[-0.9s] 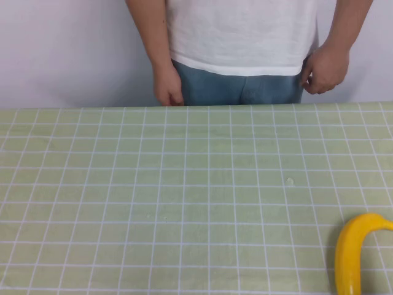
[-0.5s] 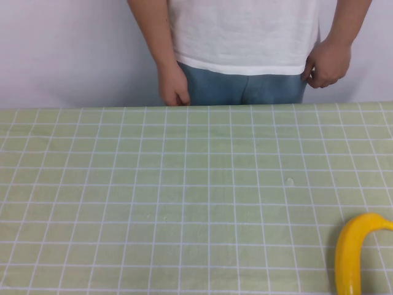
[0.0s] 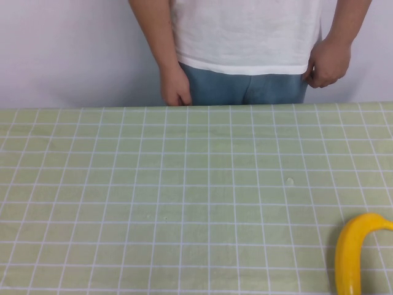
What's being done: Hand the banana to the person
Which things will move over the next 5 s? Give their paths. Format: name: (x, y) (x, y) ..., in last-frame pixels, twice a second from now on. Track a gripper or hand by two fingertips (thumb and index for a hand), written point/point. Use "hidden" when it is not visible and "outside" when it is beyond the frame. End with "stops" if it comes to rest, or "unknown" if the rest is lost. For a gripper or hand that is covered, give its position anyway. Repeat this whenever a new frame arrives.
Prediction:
yellow banana: (352, 253) (352, 253) (352, 253) (352, 253) (352, 253) (352, 250) (349, 236) (347, 221) (321, 201) (262, 171) (203, 141)
black robot gripper: outside outside outside outside outside (353, 267)/(380, 268) (344, 257)/(371, 256) (336, 246)/(363, 244) (307, 229)/(335, 225) (250, 202)/(279, 193) (192, 175)/(222, 161)
human hand on the left: (188, 104)/(179, 108) (187, 104)/(178, 108) (187, 104)/(178, 108) (187, 104)/(177, 108) (187, 104)/(177, 108) (186, 104)/(179, 109) (180, 105)/(188, 117) (175, 105)/(196, 124) (174, 105)/(202, 134) (179, 103)/(204, 146) (184, 101)/(206, 159)

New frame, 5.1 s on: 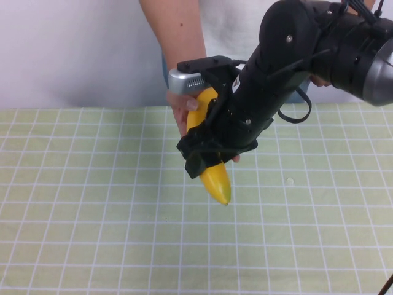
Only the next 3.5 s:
yellow banana: (204, 140) (199, 134) (196, 139) (196, 138) (198, 137) stops
black robot gripper: (192, 175)/(222, 160) (197, 151)/(232, 136) (262, 89)/(294, 81) (372, 128)/(392, 122) outside outside outside outside
human hand on the left: (195, 107)/(208, 159) (190, 116)/(211, 153) (188, 123)/(216, 154) (189, 122)/(216, 148) (190, 121)/(217, 148) stops

